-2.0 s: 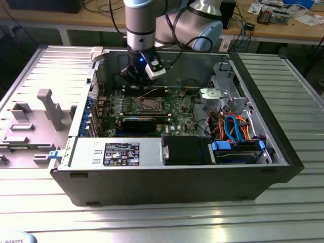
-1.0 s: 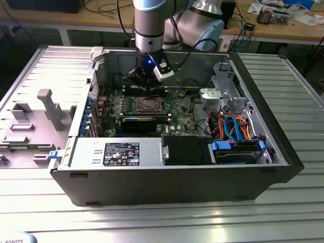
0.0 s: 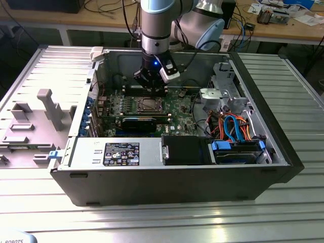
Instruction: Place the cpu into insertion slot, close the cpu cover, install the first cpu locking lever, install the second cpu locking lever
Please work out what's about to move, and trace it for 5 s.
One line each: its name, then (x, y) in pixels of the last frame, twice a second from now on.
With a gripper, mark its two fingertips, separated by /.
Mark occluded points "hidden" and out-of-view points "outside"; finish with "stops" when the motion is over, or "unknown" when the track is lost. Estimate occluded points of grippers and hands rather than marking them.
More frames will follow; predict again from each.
gripper: (153, 101)/(152, 101) (153, 101)/(153, 101) (154, 101)/(153, 101) (154, 99)/(153, 99) (154, 103)/(154, 103) (154, 108)/(154, 108) (154, 105)/(154, 105) stops

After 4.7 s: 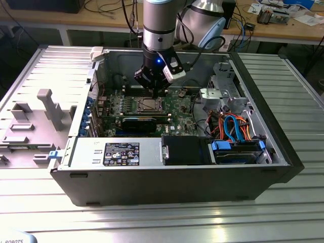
gripper: (154, 103)/(154, 103) (155, 105)/(154, 105) (155, 107)/(155, 107) (155, 108)/(155, 108) (155, 109)/(155, 109) (155, 109)/(155, 109) (155, 110)/(155, 110) (155, 111)/(155, 111) (155, 113)/(155, 113) stops

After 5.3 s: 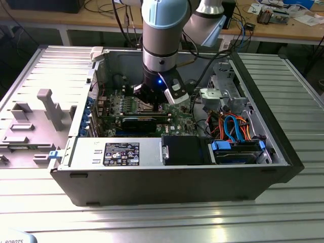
gripper: (155, 115)/(155, 115) (154, 115)/(154, 115) (153, 115)/(153, 115) (150, 115)/(150, 115) (149, 114)/(149, 114) stops

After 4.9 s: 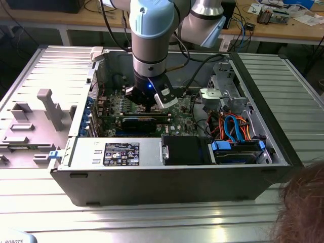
gripper: (148, 116)/(147, 116) (147, 116)/(147, 116) (147, 116)/(147, 116) (145, 116)/(145, 116) (140, 116)/(140, 116) (136, 116)/(136, 117) stops

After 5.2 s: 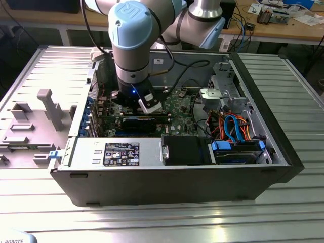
gripper: (135, 117)/(134, 117) (139, 117)/(139, 117) (143, 116)/(143, 116) (145, 116)/(145, 116) (145, 115)/(145, 115) (145, 114)/(145, 114) (145, 112)/(145, 112) stops

